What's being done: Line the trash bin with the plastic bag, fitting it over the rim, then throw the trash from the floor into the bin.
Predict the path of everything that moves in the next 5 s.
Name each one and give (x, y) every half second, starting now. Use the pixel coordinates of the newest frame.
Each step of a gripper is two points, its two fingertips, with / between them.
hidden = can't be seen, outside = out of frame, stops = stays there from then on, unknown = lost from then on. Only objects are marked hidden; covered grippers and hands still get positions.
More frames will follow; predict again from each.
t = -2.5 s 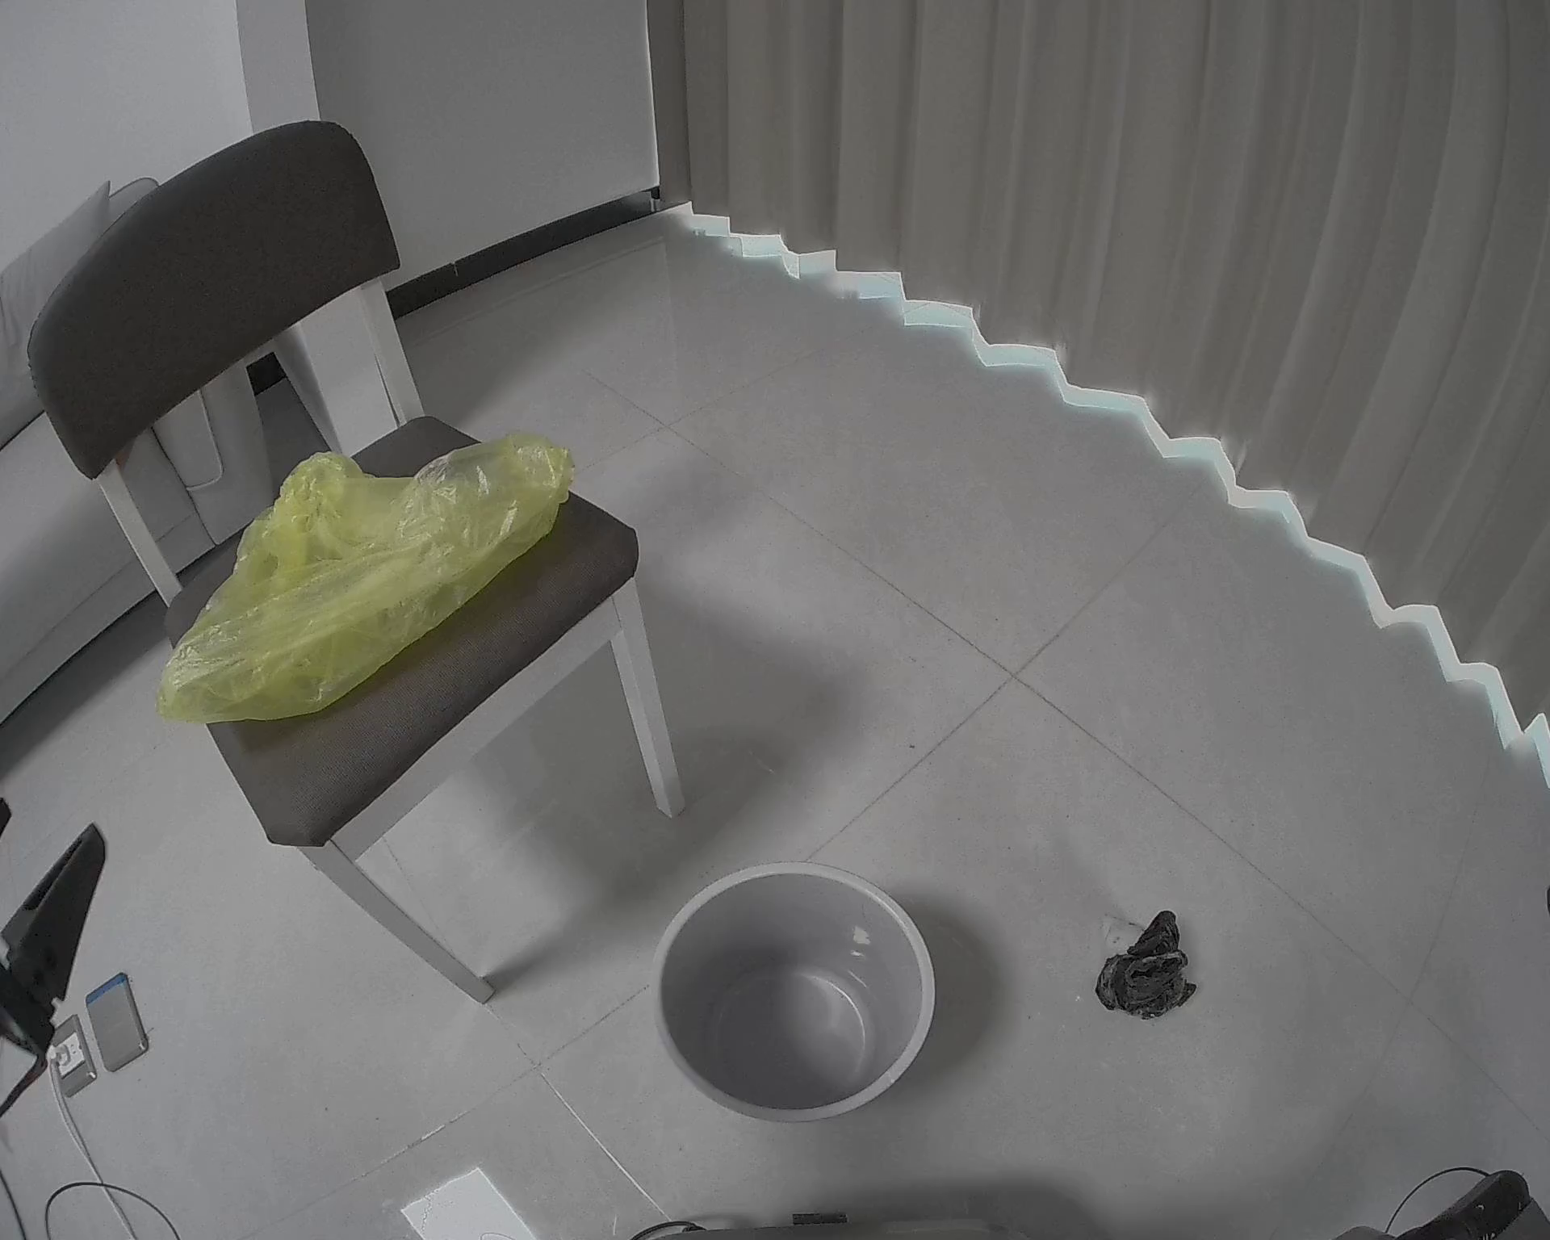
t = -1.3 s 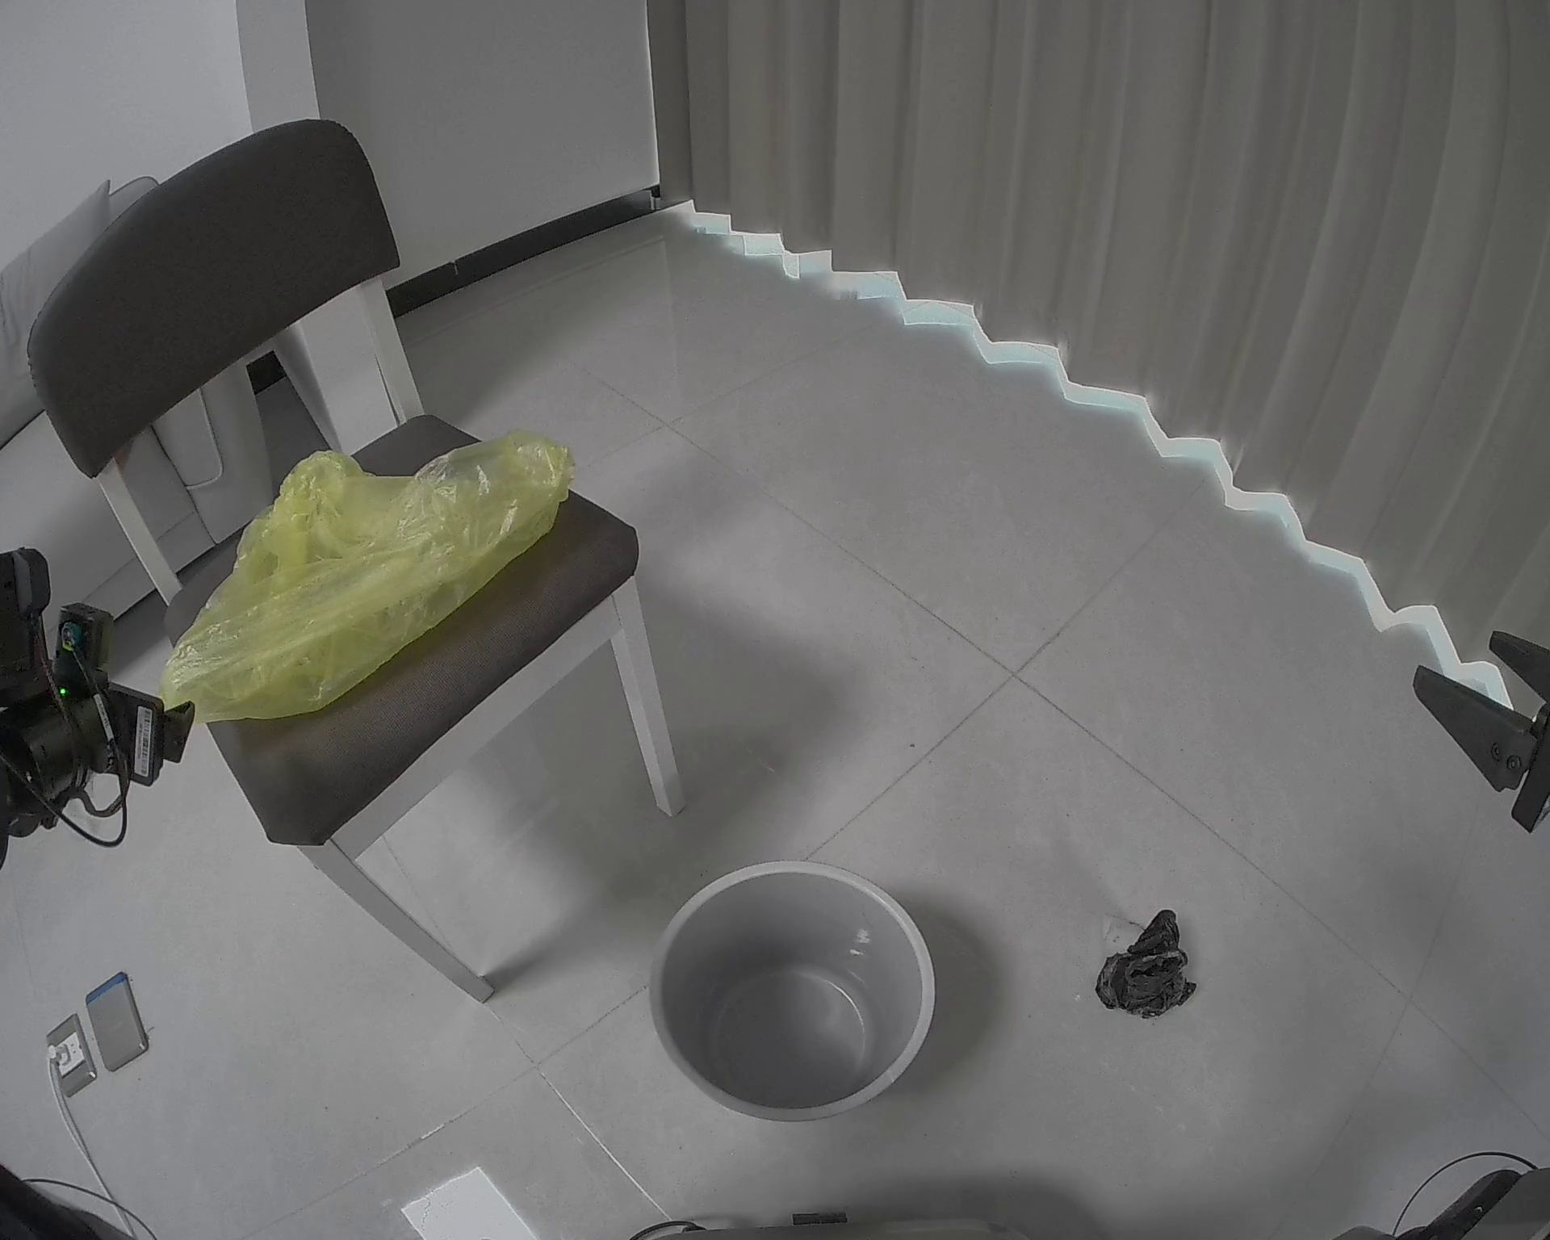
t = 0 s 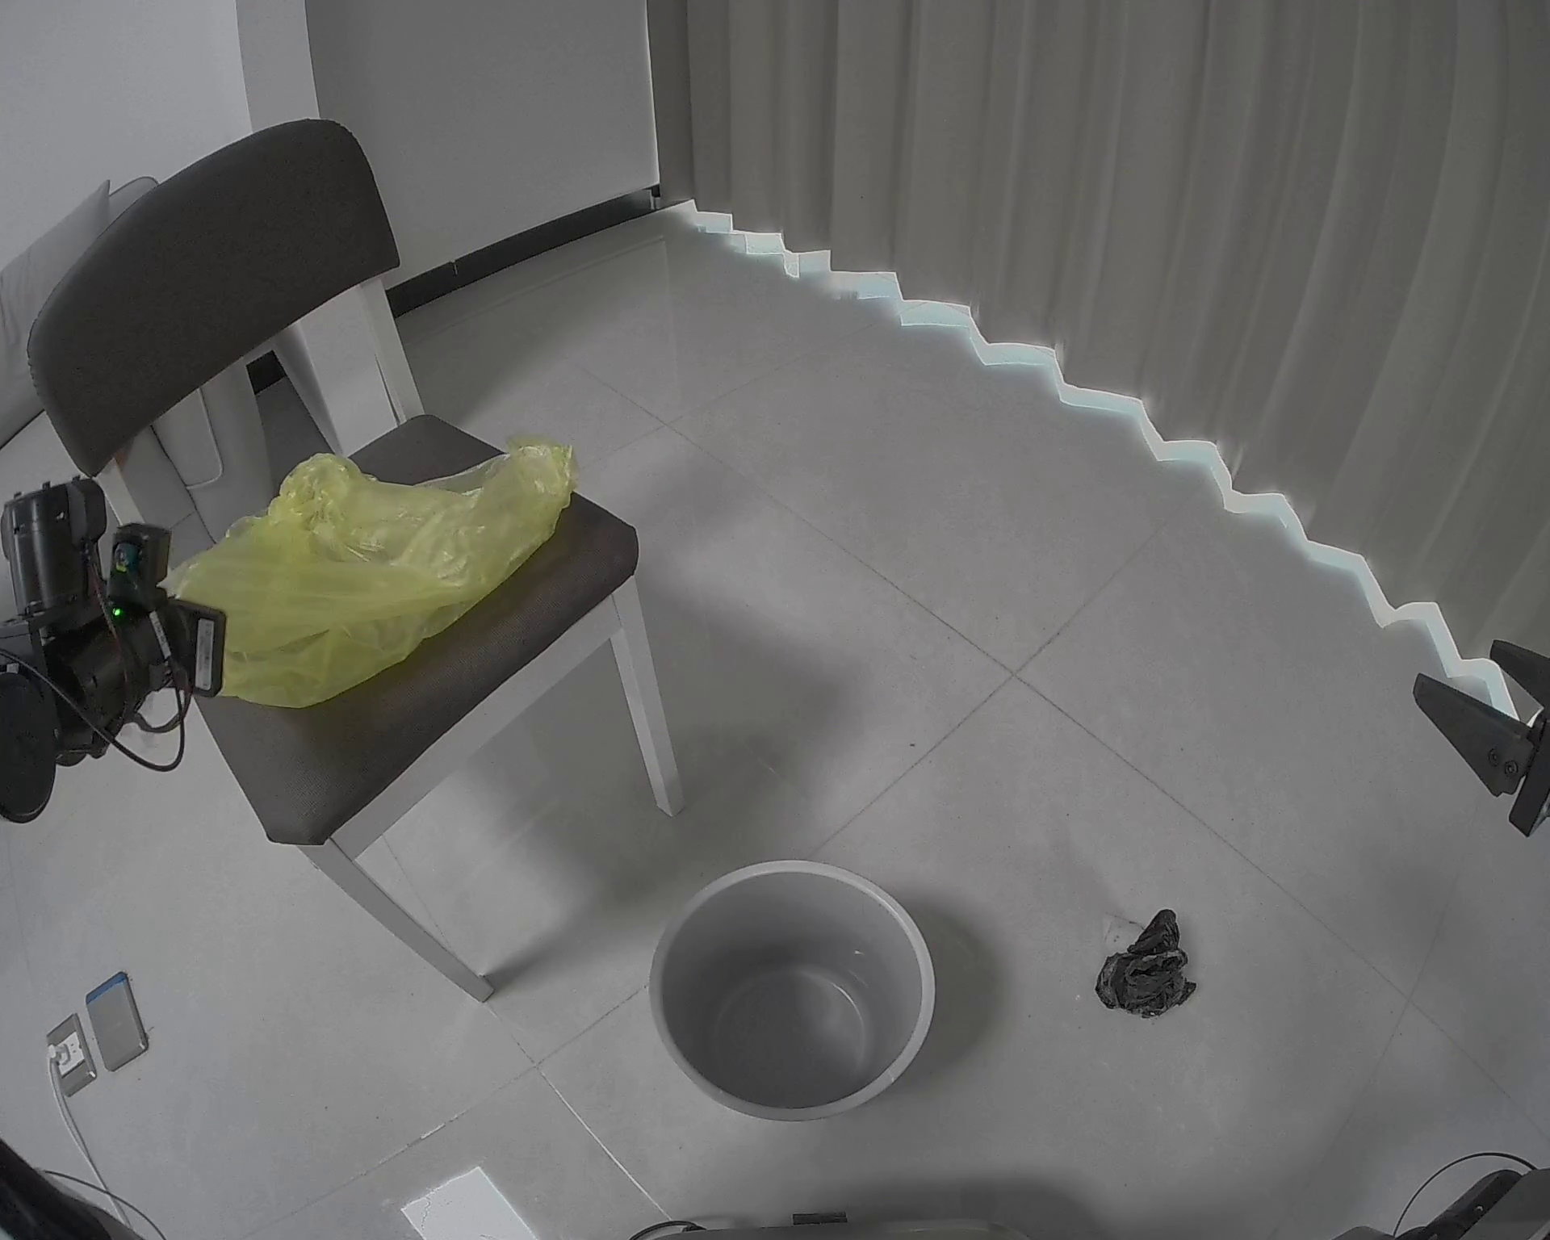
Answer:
yellow plastic bag: (371, 572) (474, 577) (577, 583) (681, 589) (669, 593) (651, 618) (642, 581) (671, 574) (678, 608) (752, 765) (832, 923)
robot's left gripper: (200, 609)/(206, 610) (357, 390)/(364, 393) (414, 330)/(422, 334) (424, 329)/(432, 334) (410, 281)/(418, 285) (388, 264)/(396, 268) (389, 240)/(396, 242) (397, 238)/(405, 241) (418, 290)/(426, 294) (456, 658)/(465, 659) (610, 803)/(618, 804)
robot's right gripper: (1423, 681)/(1494, 652) (1372, 661)/(1441, 617) (1233, 577)/(1313, 544) (1127, 512)/(1213, 498) (1053, 659)/(1141, 629) (1114, 790)/(1192, 730) (1097, 849)/(1174, 770) (962, 750)/(1054, 703) (995, 751)/(999, 749) (1046, 832)/(1050, 830) (1077, 910)/(1081, 907)

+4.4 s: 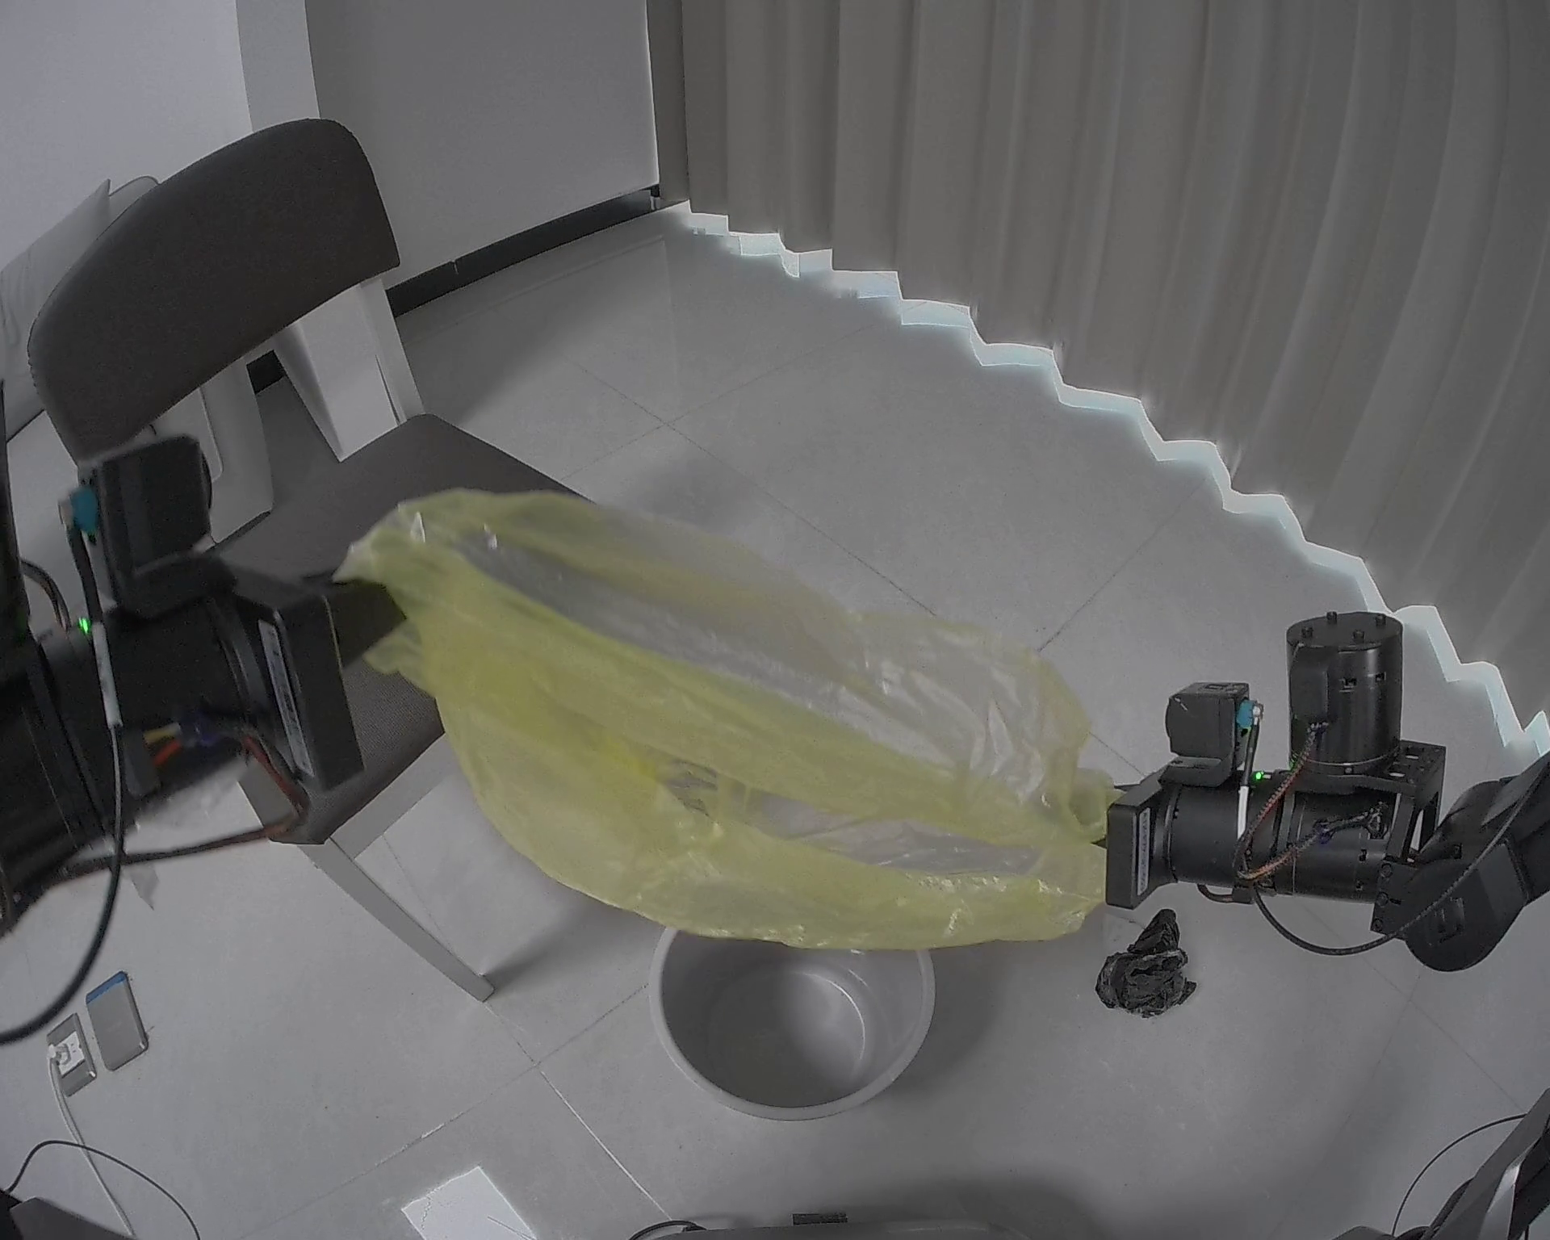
yellow plastic bag: (736, 734) (816, 891) (840, 966) (827, 986) (815, 1010) (805, 1040) (798, 1062) (790, 1013) (785, 985) (787, 1012) (794, 1047)
robot's left gripper: (441, 589)/(450, 592) (578, 792)/(586, 792) (698, 844)/(706, 844) (637, 882)/(643, 881) (622, 954)/(628, 954) (592, 1006)/(598, 1006) (567, 1022)/(573, 1022) (585, 977)/(590, 976) (542, 923)/(548, 922) (512, 995)/(518, 994) (541, 1012)/(547, 1012)
robot's right gripper: (1031, 807)/(1036, 804) (1080, 902)/(1083, 899) (1041, 916)/(1045, 914) (996, 909)/(1000, 907) (960, 955)/(964, 953) (969, 1011)/(973, 1009) (985, 1029)/(989, 1027) (954, 989)/(958, 987) (970, 947)/(973, 946) (1010, 1012)/(1014, 1010) (1001, 1045)/(1005, 1043)

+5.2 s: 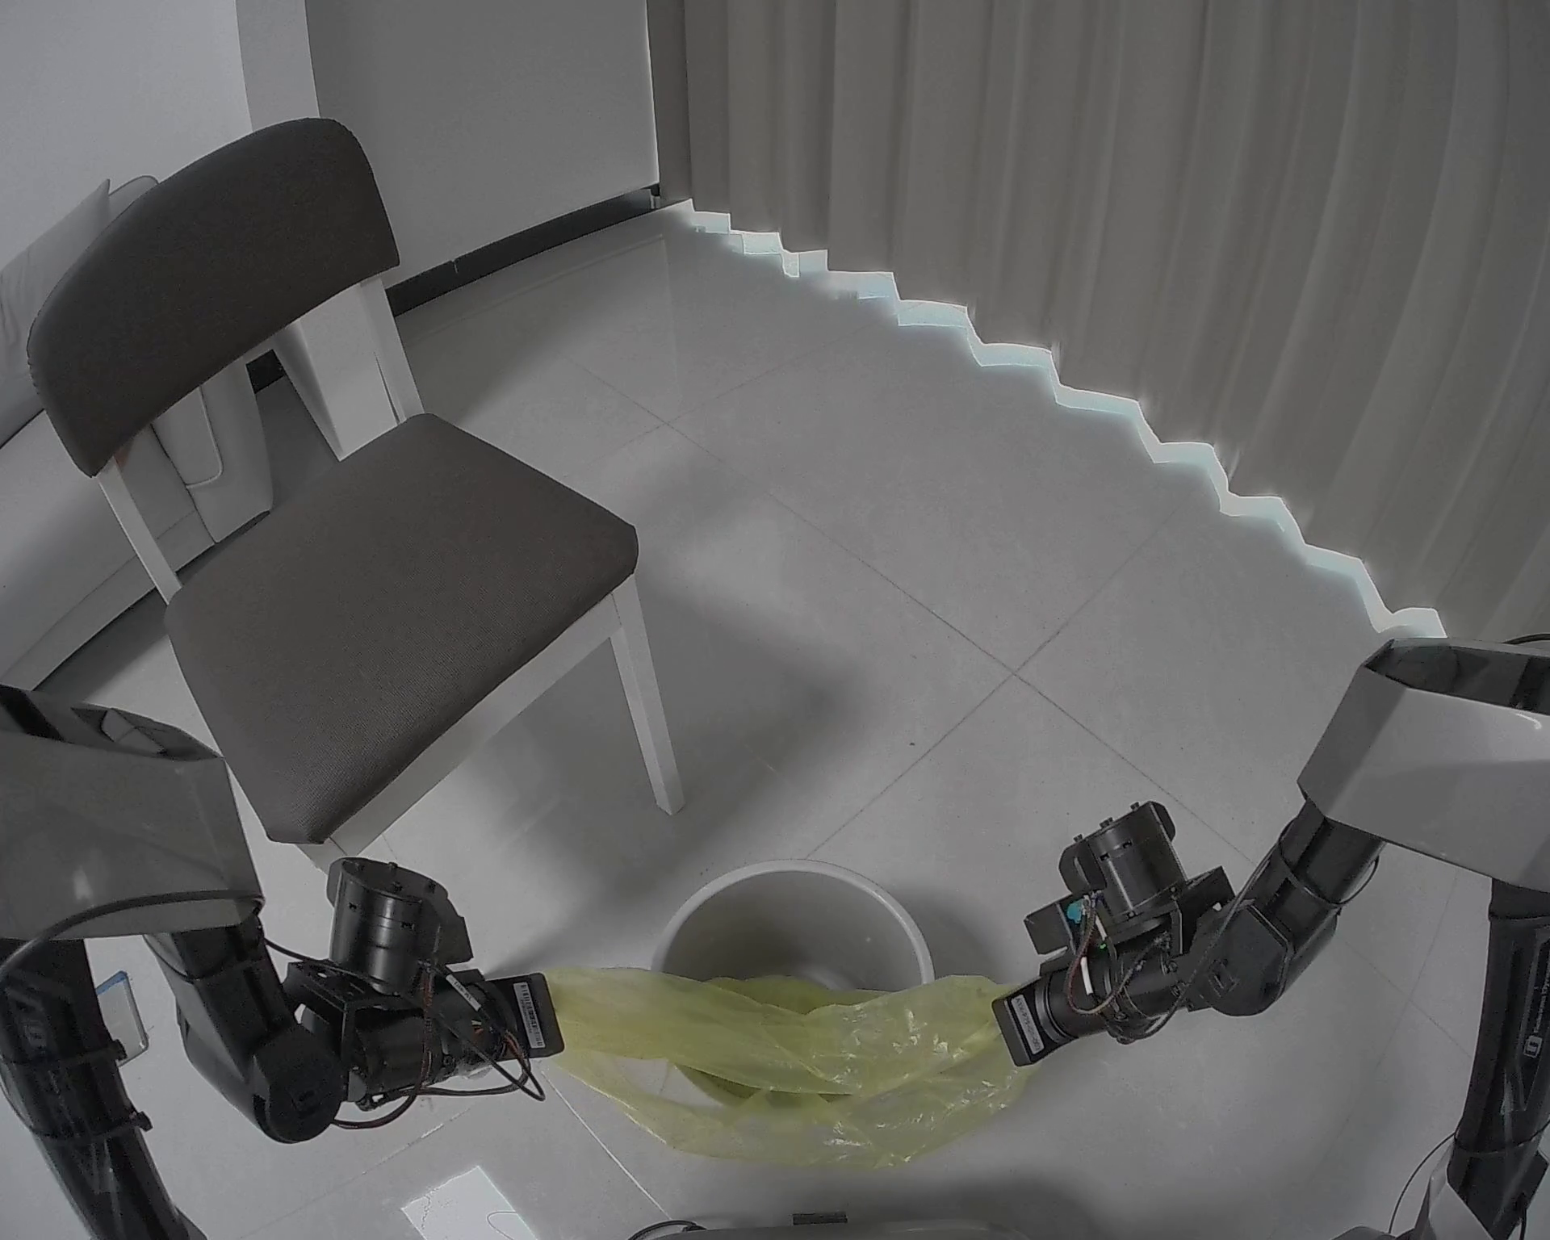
yellow plastic bag: (797, 1061) (799, 1032) (799, 1044) (811, 1022) (811, 1027) (804, 1030) (782, 997) stops
robot's left gripper: (555, 1008)/(560, 1008) (566, 994)/(571, 993) (551, 1043)/(556, 1042) (567, 1061)/(573, 1061) (584, 1026)/(590, 1026) (512, 1027)/(614, 1020) (404, 982)/(504, 982) (494, 960)/(603, 984) (641, 897)/(750, 961) (688, 865)/(784, 934) (715, 885)/(764, 924)
robot's right gripper: (989, 1025)/(993, 1023) (985, 1004)/(1010, 992) (980, 1046)/(1067, 995) (980, 1035)/(1069, 981) (960, 1019)/(1050, 968) (954, 1006)/(1044, 956) (982, 999)/(1073, 948) (1013, 1002)/(1104, 950) (1055, 999)/(1146, 947) stops

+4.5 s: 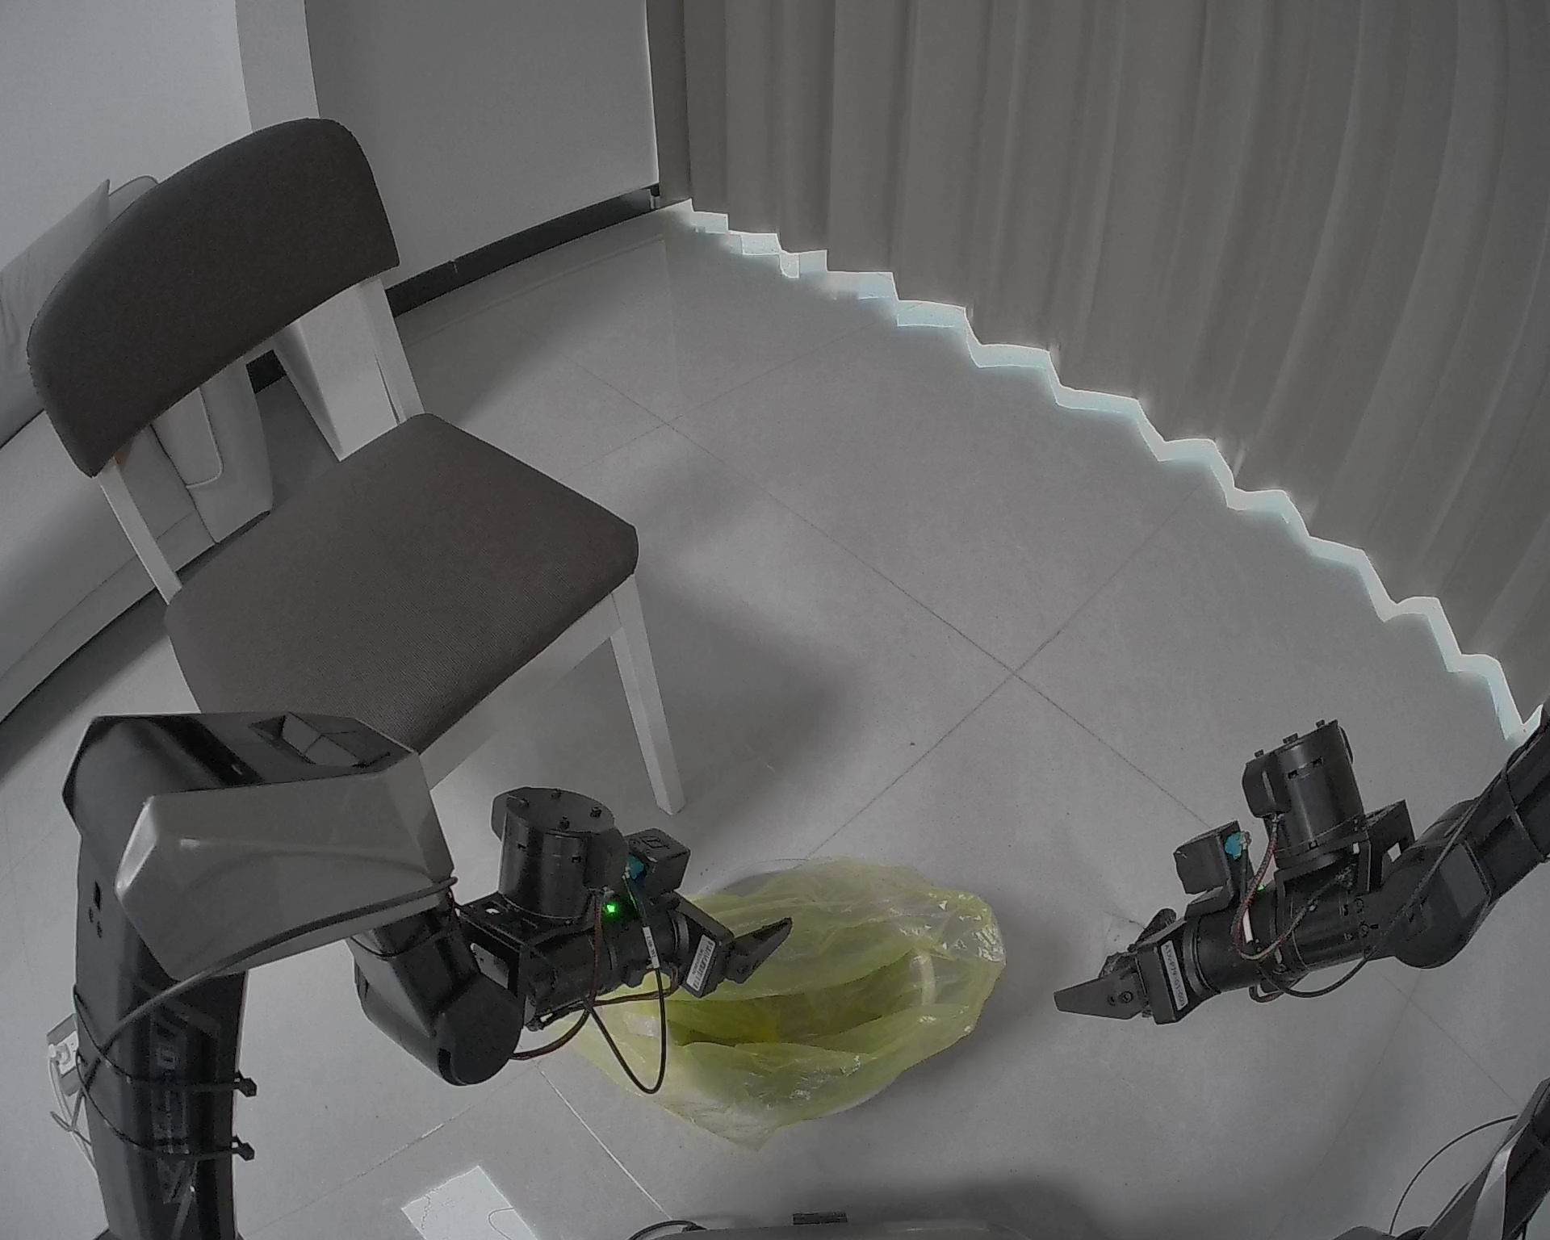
robot's left gripper: (688, 865)/(784, 934) (715, 885)/(764, 924) (751, 863)/(755, 866) (762, 823)/(767, 826) (773, 845)/(778, 847) (723, 850)/(820, 890) (573, 875)/(680, 903) (518, 890)/(623, 913) (531, 917)/(635, 942) (584, 941)/(589, 942) (568, 959)/(573, 961)
robot's right gripper: (1062, 998)/(1150, 947) (1061, 994)/(1147, 942) (1060, 993)/(1147, 941) (1065, 988)/(1151, 939) (1064, 993)/(1150, 945) (1054, 986)/(1139, 940) (983, 943)/(1069, 900) (922, 933)/(1009, 892) (938, 935)/(955, 926) (959, 943)/(963, 941) (996, 971)/(1000, 969)

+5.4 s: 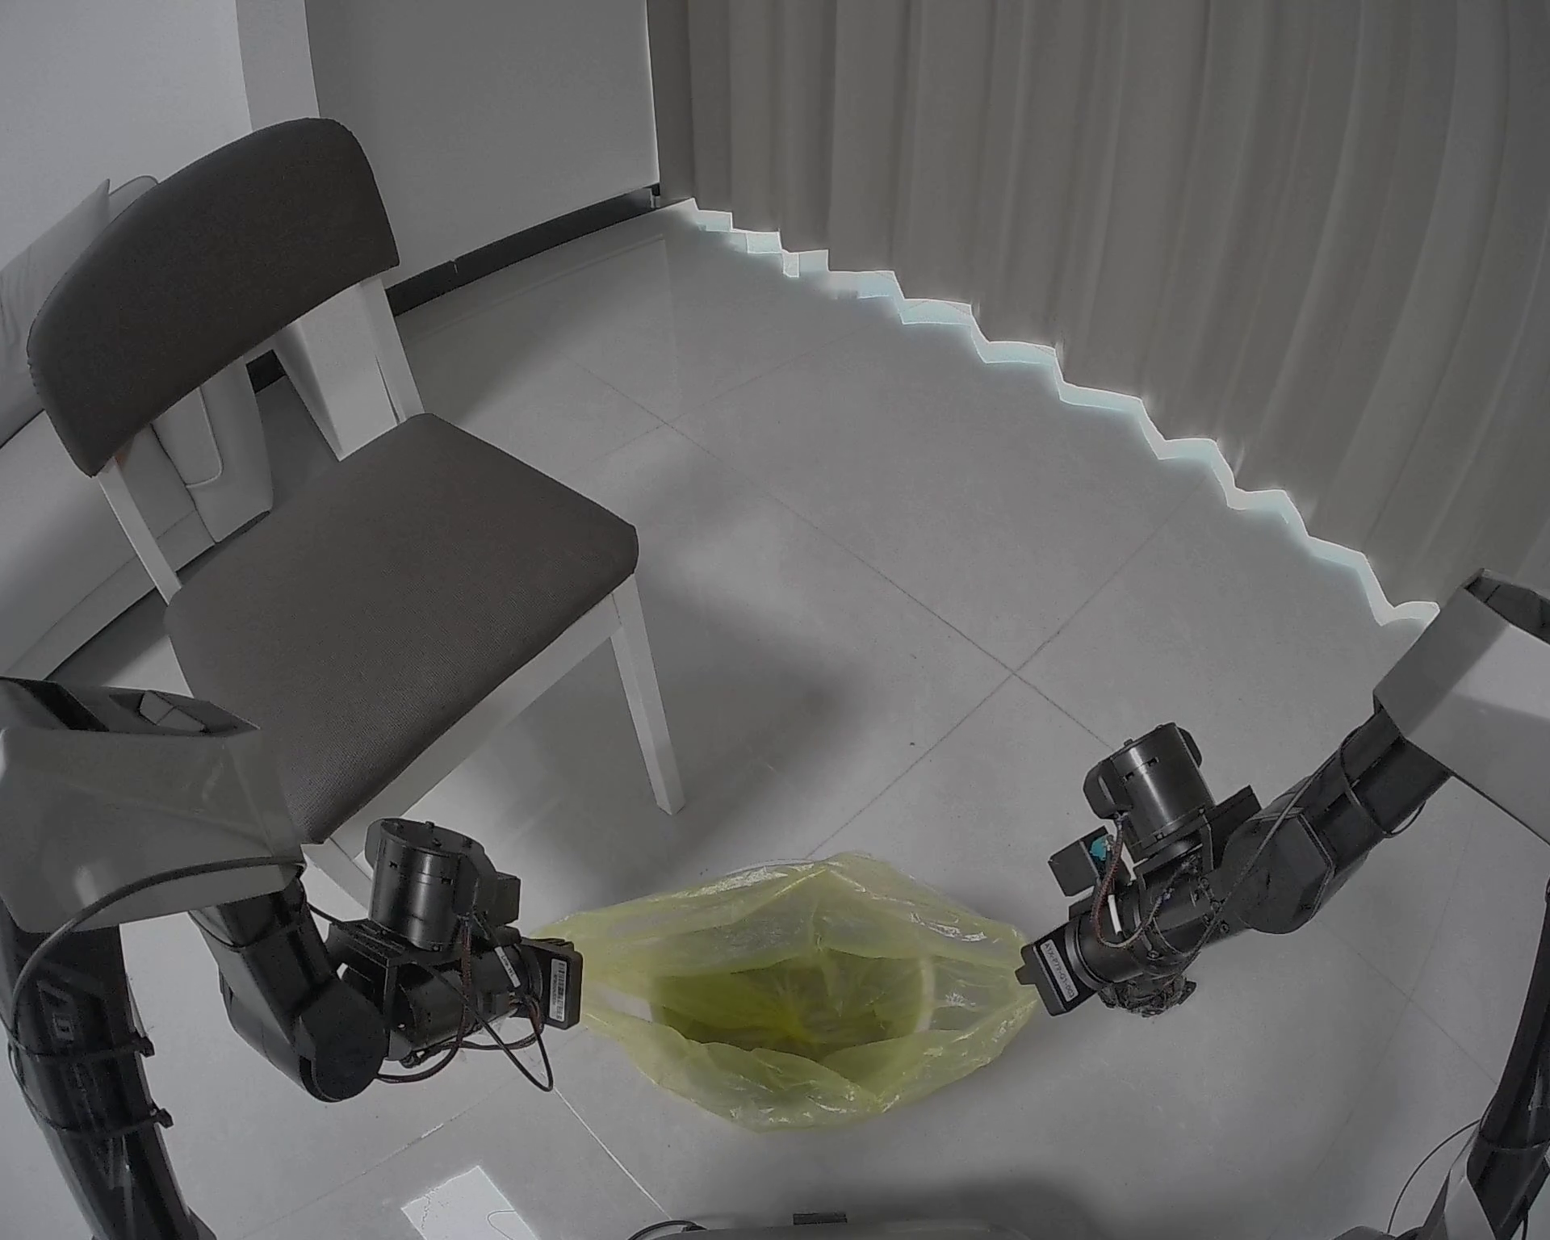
robot's left gripper: (566, 955)/(572, 956) (563, 983)/(569, 984) (595, 979)/(600, 981) (600, 946)/(605, 947) (592, 931)/(597, 932) (618, 951)/(623, 952) (579, 935)/(628, 943) (519, 930)/(623, 944) (483, 905)/(590, 919) (486, 897)/(594, 911) (480, 893)/(588, 907)
robot's right gripper: (1023, 976)/(1028, 974) (1044, 1001)/(1048, 999) (1013, 1001)/(1017, 998) (981, 951)/(985, 949) (978, 962)/(982, 960) (955, 992)/(1023, 958) (936, 981)/(1026, 931) (795, 1044)/(884, 972) (761, 1069)/(845, 996) (776, 1090)/(820, 1047) (796, 1106)/(800, 1102)

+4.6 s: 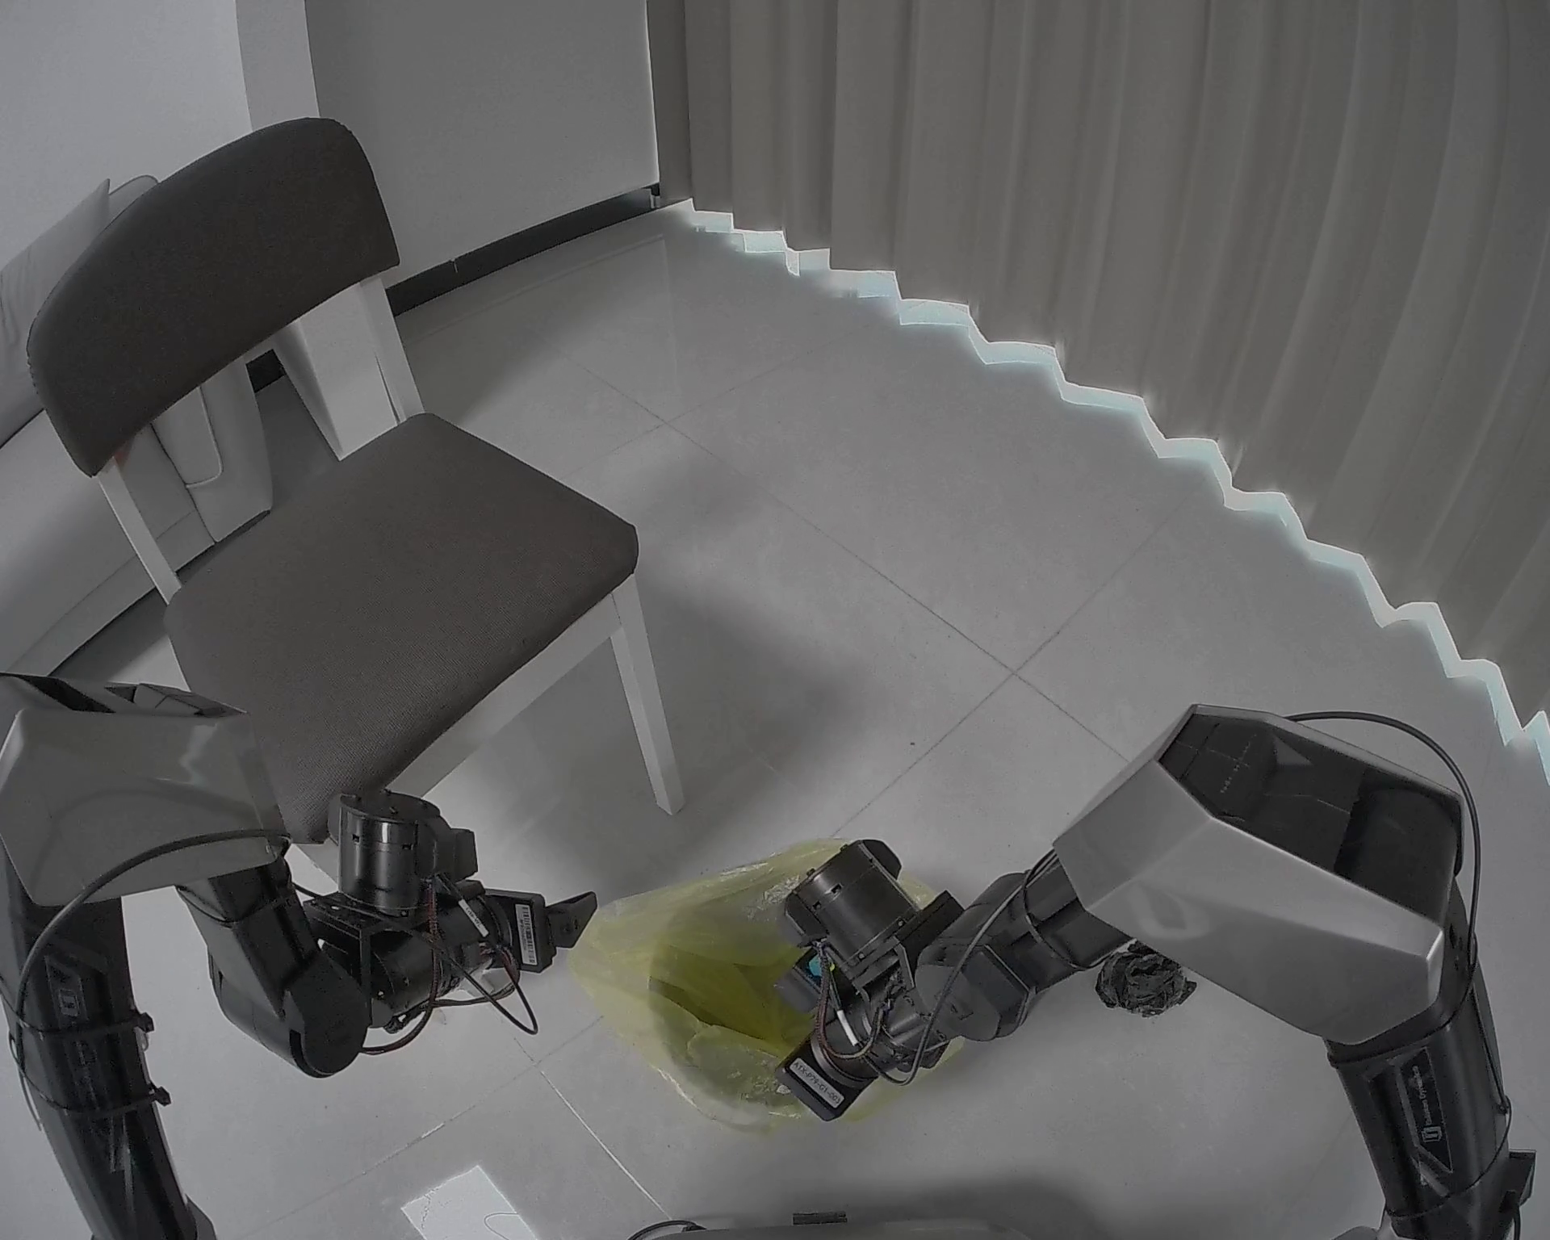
robot's left gripper: (485, 896)/(593, 909) (478, 895)/(586, 909) (474, 909)/(583, 924) (505, 914)/(615, 934) (607, 954)/(719, 990) (619, 968)/(716, 1031) (633, 996)/(720, 1072) (608, 891)/(711, 940) (626, 832)/(727, 871) (600, 819)/(701, 852) (588, 825)/(698, 859)
robot's right gripper: (794, 1081)/(810, 1065) (788, 1120)/(792, 1116) (803, 1105)/(807, 1101) (767, 1165)/(843, 1072) (877, 1026)/(969, 960) (939, 967)/(1031, 917) (940, 965)/(1031, 916) (923, 945)/(1015, 899) (916, 935)/(1005, 893) (930, 936)/(1019, 895) (899, 891)/(986, 855)

